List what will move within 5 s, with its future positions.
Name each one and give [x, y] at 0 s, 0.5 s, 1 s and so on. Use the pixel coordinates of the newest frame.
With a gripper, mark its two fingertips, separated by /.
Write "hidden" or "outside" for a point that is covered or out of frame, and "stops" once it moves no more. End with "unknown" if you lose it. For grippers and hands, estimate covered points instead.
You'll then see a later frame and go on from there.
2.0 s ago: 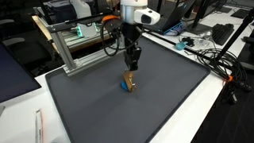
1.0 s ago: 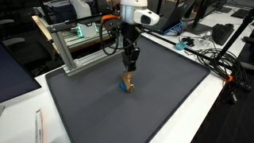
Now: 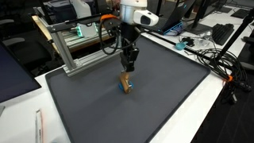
gripper: [128, 67]/[125, 62] [127, 67]/[124, 62] [128, 67]/[124, 62] [130, 67]/[126, 62] [132, 66]/[128, 62] [136, 65]/[131, 60] [136, 65]/[131, 61] [136, 65]/[131, 61] [129, 68]/[125, 63] stops

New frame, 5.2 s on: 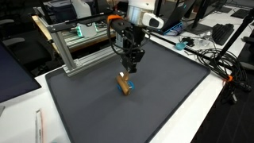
wooden roller with handle: [125, 82] [125, 82] [126, 81] [127, 81] [129, 80] [130, 79] [131, 79] [132, 78] [136, 72] [134, 66] [129, 69]
gripper: [131, 68]/[127, 63] [133, 67]/[128, 63] [134, 67]/[129, 62] [135, 66]/[130, 62] [137, 66]/[131, 61] [138, 65]/[133, 61] [139, 65]/[134, 60] [140, 64]/[135, 60] [140, 58]/[136, 54] [133, 45]/[132, 41] [123, 50]/[127, 46]

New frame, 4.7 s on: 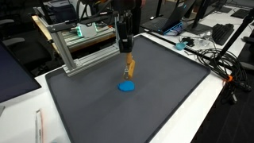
wooden roller with handle: [129, 66] [128, 71] [125, 74] [126, 75] [127, 76] [129, 80] stops
gripper: [126, 47]/[128, 43] [123, 53]/[128, 48] [120, 59]/[128, 56] [120, 60]/[129, 57] [120, 61]/[129, 58] [122, 66]/[131, 63] [123, 67]/[132, 65] stops

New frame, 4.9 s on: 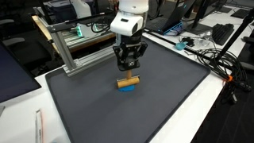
wooden roller with handle: [129, 80] [128, 79] [127, 77] [126, 76] [126, 77] [126, 78] [126, 79] [126, 80] [127, 81] [127, 82] [129, 86]

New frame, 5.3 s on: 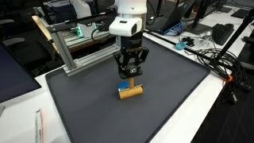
wooden roller with handle: [131, 89] [134, 95] [132, 91] [131, 85] [129, 82] [128, 81] [127, 80] [127, 80] [127, 79] [129, 82] [130, 83]
gripper: [126, 74]/[135, 72] [128, 79]/[138, 77] [127, 76]/[136, 73] [126, 68]/[135, 66] [124, 67]/[132, 65] [123, 66]/[132, 64] [124, 67]/[132, 65] [124, 67]/[132, 65] [124, 67]/[133, 65] [126, 70]/[135, 67] [126, 70]/[135, 68]

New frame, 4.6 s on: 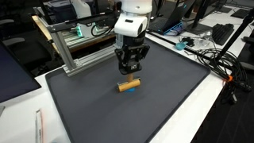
wooden roller with handle: [129, 83] [130, 83] [130, 84] [131, 85] [131, 85] [130, 84] [129, 82] [125, 78] [122, 73] [121, 66] [119, 58]
gripper: [126, 70]/[135, 67] [126, 70]/[135, 68] [127, 71]/[135, 68] [127, 71]/[136, 69] [127, 71]/[135, 69] [126, 70]/[135, 68] [126, 70]/[135, 67] [124, 67]/[132, 64] [120, 64]/[128, 62] [118, 61]/[126, 58] [115, 48]/[123, 46]

